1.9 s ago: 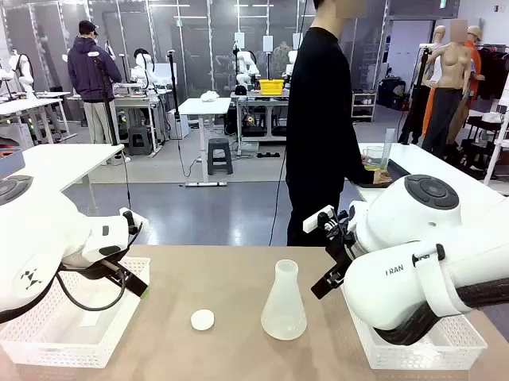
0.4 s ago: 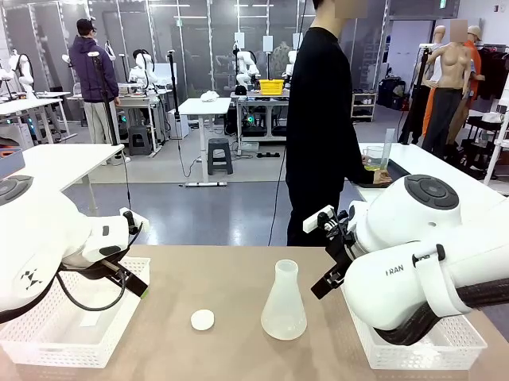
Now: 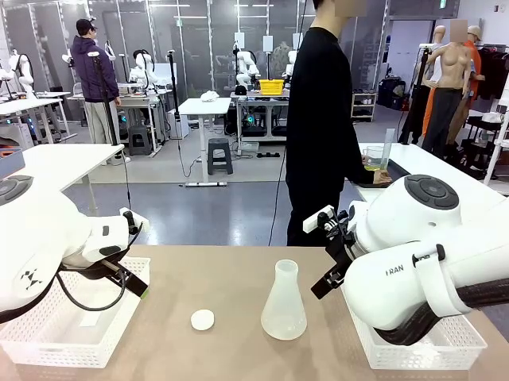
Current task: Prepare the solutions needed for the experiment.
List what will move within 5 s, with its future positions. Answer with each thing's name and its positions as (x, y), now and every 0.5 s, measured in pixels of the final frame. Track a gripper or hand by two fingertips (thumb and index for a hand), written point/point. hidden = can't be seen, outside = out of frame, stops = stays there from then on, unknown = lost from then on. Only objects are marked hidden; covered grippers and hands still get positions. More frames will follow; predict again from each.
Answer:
plastic graduated cylinder: (387, 152) (387, 152) (387, 152) (387, 152) (387, 152) (387, 152) (387, 152) (384, 152) (373, 149) (338, 147) (293, 151)
clear plastic beaker: (375, 158) (375, 158) (375, 158) (375, 158) (375, 158) (375, 158) (375, 158) (375, 157) (373, 152) (360, 150) (332, 154)
hand on the left: (385, 169)/(391, 175) (385, 169)/(391, 175) outside (384, 169)/(390, 175) outside outside outside (383, 163)/(388, 167) (374, 155)/(379, 160) (340, 153)/(344, 160) (296, 157)/(299, 167)
hand on the right: (365, 156)/(368, 160) (365, 156)/(368, 160) (365, 156)/(369, 160) (365, 156)/(368, 160) outside outside outside (369, 144)/(367, 153) (365, 139)/(364, 148) (352, 134)/(357, 142) (330, 136)/(337, 144)
robot's left gripper: (143, 293)/(118, 276) (143, 293)/(118, 276) (153, 273)/(128, 259) (154, 276)/(129, 262) (163, 228)/(146, 239) (157, 221)/(149, 240) (149, 210)/(146, 234) (119, 201)/(129, 230) (119, 207)/(129, 238) stops
robot's right gripper: (344, 273)/(317, 294) (344, 273)/(317, 294) (347, 245)/(317, 263) (342, 261)/(313, 279) (343, 227)/(312, 229) (339, 226)/(311, 219) (339, 227)/(314, 212) (332, 226)/(321, 197) (333, 224)/(331, 190) (333, 226)/(331, 192) (326, 236)/(315, 209)

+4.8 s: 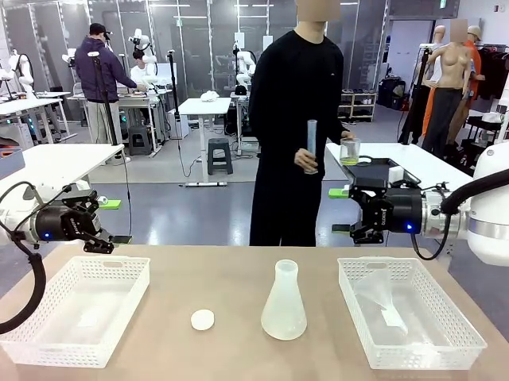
plastic graduated cylinder: (312, 148) (265, 156) (225, 164) (219, 178) (219, 193) (209, 200) (201, 205) (202, 207) (204, 207) (201, 207) (198, 207)
clear plastic beaker: (349, 152) (307, 159) (270, 168) (267, 188) (280, 211) (273, 213) (275, 210) (279, 206) (273, 207) (263, 214) (259, 218)
hand on the left: (314, 155)/(317, 164) (270, 161)/(271, 171) (232, 168)/(231, 178) (226, 183)/(223, 192) (227, 199)/(223, 208) (217, 205)/(213, 214) (210, 210)/(207, 220) (211, 212)/(208, 221) (213, 212)/(211, 221) (211, 213)/(208, 222) (208, 214)/(204, 222)
hand on the right: (344, 134)/(352, 141) (308, 140)/(315, 149) (277, 148)/(283, 159) (276, 167)/(283, 178) (290, 188)/(298, 199) (283, 189)/(290, 200) (281, 186)/(290, 194) (282, 182)/(291, 188) (277, 182)/(286, 189) (271, 189)/(280, 197) (268, 193)/(277, 203)
robot's right gripper: (332, 227)/(329, 195) (344, 235)/(321, 220) (384, 236)/(358, 238) (381, 239)/(359, 245) (376, 244)/(383, 266) (374, 256)/(388, 278) (374, 254)/(388, 276) (380, 260)/(397, 278) (379, 270)/(399, 286) (377, 272)/(399, 283) (374, 274)/(396, 282)

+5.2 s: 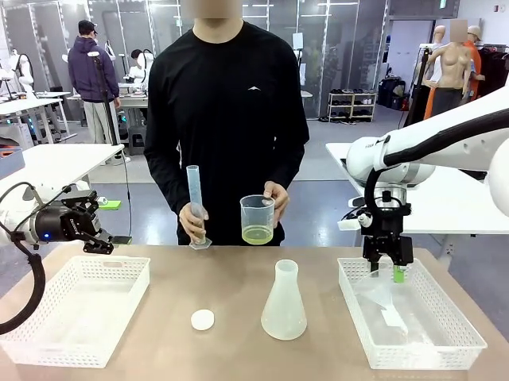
translucent plastic funnel: (380, 294) (380, 294) (380, 294) (380, 292) (377, 273) (377, 242) (379, 210) (357, 202) (329, 201) (301, 199) (278, 199)
robot's right gripper: (376, 276)/(398, 282) (381, 283)/(398, 286) (385, 285)/(392, 286) (385, 284)/(387, 285) (380, 272)/(381, 272) (386, 218)/(387, 218) (385, 198)/(385, 199) (385, 206)/(385, 207) (374, 206)/(375, 208) (310, 200)/(311, 201) (286, 200)/(287, 201)

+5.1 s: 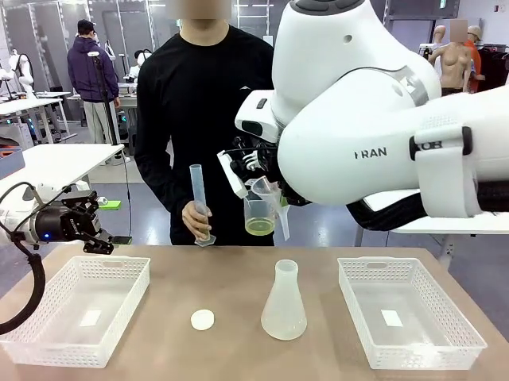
translucent plastic funnel: (274, 199) (269, 205) (274, 216) (278, 227) (278, 237) (279, 246) (281, 252) (282, 254) (284, 255) stops
robot's right gripper: (284, 200)/(284, 202) (281, 207)/(281, 208) (285, 220)/(285, 221) (290, 231)/(290, 233) (291, 242)/(292, 243) (288, 253)/(289, 254) (289, 260)/(289, 261) (287, 256)/(292, 270) (286, 244)/(297, 280) (290, 249)/(303, 288) (288, 243)/(301, 285)

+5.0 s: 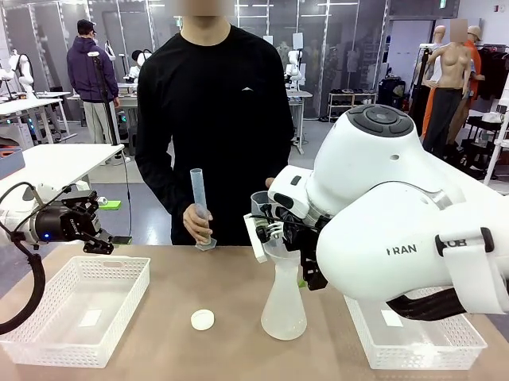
plastic graduated cylinder: (201, 210) (202, 210) (202, 206) (218, 203) (229, 211) (233, 213) (232, 211) (234, 209) (235, 207) (234, 204) (234, 203)
clear plastic beaker: (267, 214) (269, 214) (288, 206) (313, 201) (316, 208) (319, 211) stops
hand on the left: (211, 215)/(208, 224) (212, 215)/(209, 224) (210, 210)/(204, 217) (213, 197)/(215, 216) (223, 201)/(219, 223) (226, 200)/(221, 223) (226, 199)/(221, 221) (227, 197)/(221, 219) (228, 195)/(221, 216) (230, 192)/(221, 214) (232, 191)/(222, 212)
hand on the right: (271, 188)/(283, 199) outside (290, 181)/(301, 186) (312, 173)/(324, 179) (316, 180)/(324, 185) (315, 184)/(325, 187) (311, 187)/(322, 188) (308, 189)/(319, 189) (304, 189)/(314, 189) (299, 190)/(308, 190) (296, 191)/(305, 190)
robot's right gripper: (288, 243)/(301, 285) (288, 230)/(302, 273) (333, 204)/(336, 246) (357, 230)/(340, 254) (352, 233)/(329, 248) (357, 235)/(334, 246) (404, 230)/(390, 213) (407, 227)/(414, 196) (401, 231)/(410, 199) (400, 239)/(407, 205) (400, 239)/(407, 205)

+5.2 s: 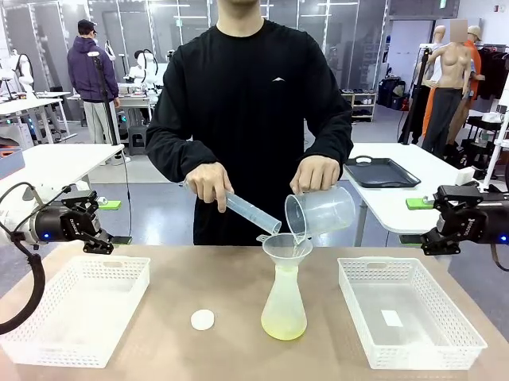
plastic graduated cylinder: (234, 202) (235, 206) (217, 206) (210, 202) (214, 203) (217, 204) (264, 216) (321, 230) (367, 243) (367, 250) (367, 255)
clear plastic beaker: (320, 212) (316, 213) (295, 211) (282, 215) (286, 213) (290, 210) (327, 229) (371, 254) (407, 274) (407, 277) (408, 279)
hand on the left: (232, 191)/(223, 212) (232, 194)/(224, 215) (216, 201)/(219, 223) (216, 206)/(214, 213) (217, 206)/(218, 213) (218, 205)/(221, 213) (266, 215)/(268, 226) (325, 228)/(326, 243) (360, 236)/(359, 253) (293, 224)/(291, 235) (240, 214)/(236, 221)
hand on the right: (296, 191)/(305, 190) (300, 187)/(309, 187) (303, 185)/(314, 193) (289, 190)/(300, 199) (291, 188)/(302, 196) (294, 186)/(303, 192) (330, 205)/(341, 209) (374, 228)/(386, 231) (402, 245)/(414, 247) (362, 235)/(371, 238) (331, 227)/(336, 231)
robot's right gripper: (400, 239)/(407, 205) (400, 239)/(407, 205) (400, 239)/(407, 205) (400, 239)/(407, 205) (400, 240)/(405, 207) (382, 233)/(369, 205) (377, 226)/(352, 199) (379, 226)/(353, 200) (365, 234)/(339, 210) (343, 249)/(313, 229) (330, 254)/(300, 234)

